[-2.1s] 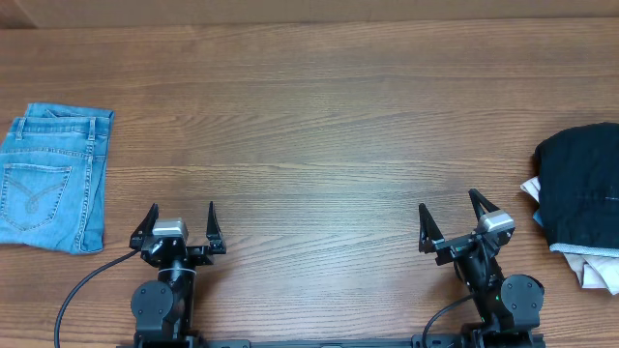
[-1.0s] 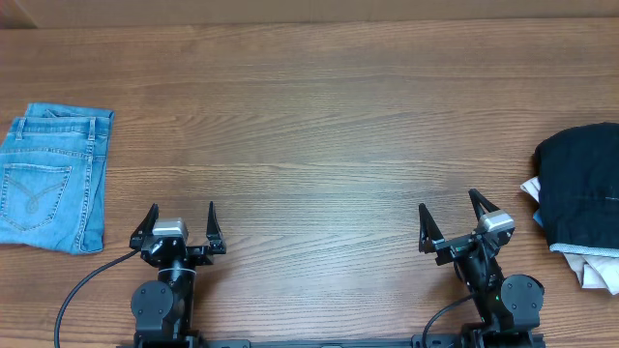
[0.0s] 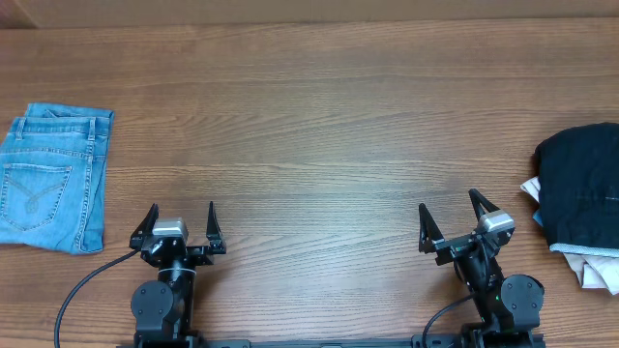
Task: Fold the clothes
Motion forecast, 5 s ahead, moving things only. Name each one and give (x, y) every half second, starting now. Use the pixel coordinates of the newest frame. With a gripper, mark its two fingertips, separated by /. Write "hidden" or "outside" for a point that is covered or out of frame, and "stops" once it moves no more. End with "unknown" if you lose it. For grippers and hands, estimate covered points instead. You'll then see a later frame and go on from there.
blue jeans: (52, 179) (52, 179) (52, 179) (52, 179) (52, 179) (52, 179) (60, 177) (82, 166) (142, 133) (191, 107) (210, 102)
robot's left gripper: (157, 205)/(210, 202) (158, 205)/(210, 203) (142, 177)/(199, 173) (123, 172)/(183, 163) (60, 160)/(102, 147) (77, 166)/(114, 158) (85, 170)/(107, 165) (158, 44)/(158, 44) (134, 44)/(135, 44) outside outside
robot's right gripper: (421, 205)/(469, 191) (421, 205)/(469, 192) (425, 171)/(474, 166) (407, 166)/(450, 164) (404, 167)/(447, 164) (404, 167)/(447, 164) (405, 167)/(446, 164) (410, 161)/(449, 159) (415, 166)/(457, 167) (414, 167)/(457, 168) (409, 169)/(451, 168)

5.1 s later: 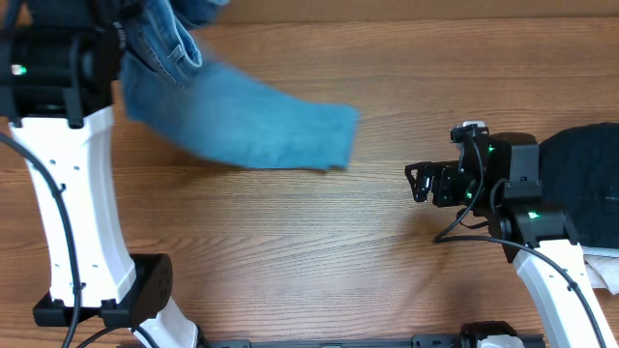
blue jeans: (213, 102) (170, 126) (310, 81) (295, 80) (247, 87) (247, 87) (247, 87) (235, 95) (180, 136) (137, 168) (148, 164)
robot's left gripper: outside (66, 40)/(67, 40) outside (110, 68)/(157, 43) (197, 85)/(235, 96) (174, 97)/(213, 112) (187, 95)/(210, 106) (167, 75)/(168, 75) (15, 163)/(15, 163) (54, 145)/(55, 144) (71, 137)/(73, 136)
robot's right gripper: (405, 172)/(447, 170) (395, 188)/(433, 184) (456, 162)/(504, 175) (452, 164)/(501, 175) (451, 165)/(500, 176) (451, 165)/(500, 175) (451, 164)/(500, 175) (451, 164)/(500, 175) (422, 170)/(464, 173) (306, 141)/(338, 137) (267, 138)/(300, 152)

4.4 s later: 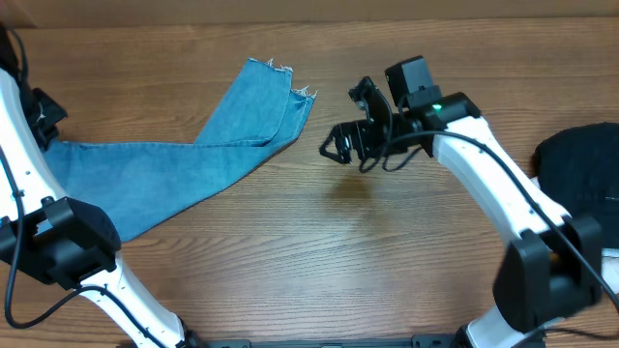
blue jeans: (135, 169) (145, 165) (156, 161) (277, 150) (288, 153) (290, 157) (297, 176) (301, 188) (302, 190) (303, 191) (318, 188)
robot's left gripper: (44, 150)/(45, 149) (70, 137)/(72, 136) (72, 137)/(74, 136) (79, 136)/(89, 130) (156, 122)/(183, 110) (188, 132)/(188, 132) (206, 108)/(206, 108) (254, 256)/(267, 255) (272, 249)/(274, 250) (270, 250)/(272, 250) (264, 237)/(264, 237)
robot's right gripper: (321, 152)/(355, 147) (270, 149)/(303, 157) (275, 153)/(276, 154) (451, 128)/(464, 136) (463, 143)/(488, 155) (465, 143)/(492, 155) (465, 143)/(492, 154) (465, 143)/(492, 154) (429, 99)/(462, 108) (427, 109)/(427, 109) (526, 19)/(543, 38)

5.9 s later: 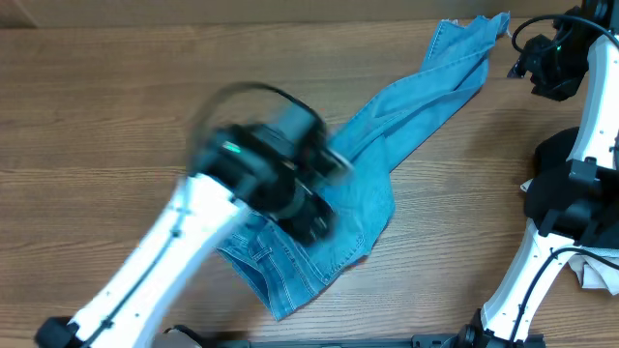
blue jeans: (353, 179) (353, 179) (354, 180) (354, 181) (354, 181) (343, 170) (292, 124) (278, 117) (277, 112) (276, 107) (276, 104)
robot's left gripper: (300, 215)/(331, 242) (218, 234)/(260, 236) (232, 248)/(256, 246) (224, 247)/(255, 245) (219, 239)/(253, 237) (235, 223)/(237, 223) (182, 112)/(183, 112) (146, 71)/(148, 71) (122, 127)/(175, 117) (172, 174)/(218, 166) (172, 179)/(218, 172)
robot's right gripper: (510, 76)/(534, 90) (509, 77)/(534, 92) (509, 78)/(534, 93) (509, 77)/(534, 92) (509, 77)/(534, 92) (508, 79)/(533, 94) (485, 75)/(507, 88) (481, 78)/(504, 91) (481, 79)/(504, 92) (462, 85)/(488, 99) (422, 91)/(443, 105)

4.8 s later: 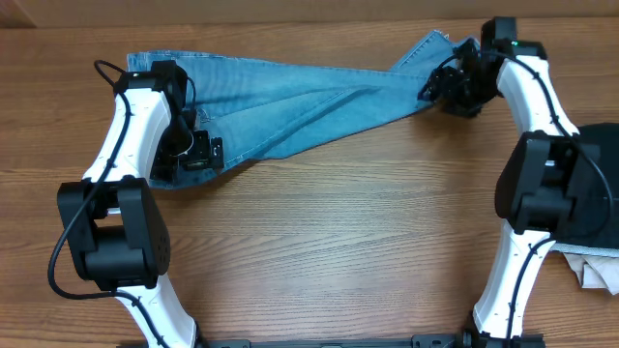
blue jeans: (276, 104) (276, 104) (300, 112) (323, 118) (322, 120) (310, 129) (292, 138) (276, 145) (301, 149) (308, 147) (302, 157)
robot's left gripper: (172, 179)/(218, 172) (172, 179)/(218, 172) (172, 180)/(218, 174) (173, 183)/(219, 177) (167, 198)/(213, 187) (193, 204)/(194, 203) (116, 191)/(117, 190) (125, 215)/(126, 214) (117, 206)/(118, 205) (108, 198)/(109, 196) (107, 155)/(108, 154)
robot's right gripper: (420, 97)/(444, 109) (427, 95)/(443, 109) (464, 107)/(464, 107) (517, 113)/(517, 113) (517, 116)/(517, 116) (515, 119)/(515, 119) (455, 113)/(455, 113) (466, 132)/(466, 132) (515, 120)/(515, 120) (508, 121)/(508, 122) (501, 83)/(502, 83)

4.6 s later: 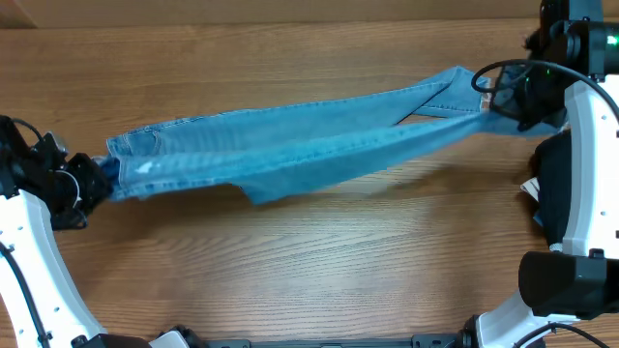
blue jeans: (308, 146) (300, 160) (293, 173) (290, 179) (290, 179) (291, 176) (286, 173) (276, 173) (269, 169) (259, 162) (259, 162)
robot's left gripper: (106, 191)/(107, 190) (119, 181)/(120, 180) (121, 219)/(141, 198) (153, 163)/(153, 163) (173, 171)/(174, 170) (163, 163)/(163, 163) (134, 155)/(137, 153) (128, 174)/(128, 174) (134, 184)/(135, 184) (122, 177)/(129, 172) (129, 217)/(154, 202)
robot's right gripper: (506, 112)/(506, 112) (501, 119)/(502, 119) (508, 177)/(528, 185) (474, 115)/(495, 123) (449, 108)/(480, 121) (500, 123)/(500, 123) (521, 120)/(539, 129) (505, 119)/(524, 129) (474, 125)/(494, 133) (483, 153)/(507, 163) (483, 175)/(520, 195)

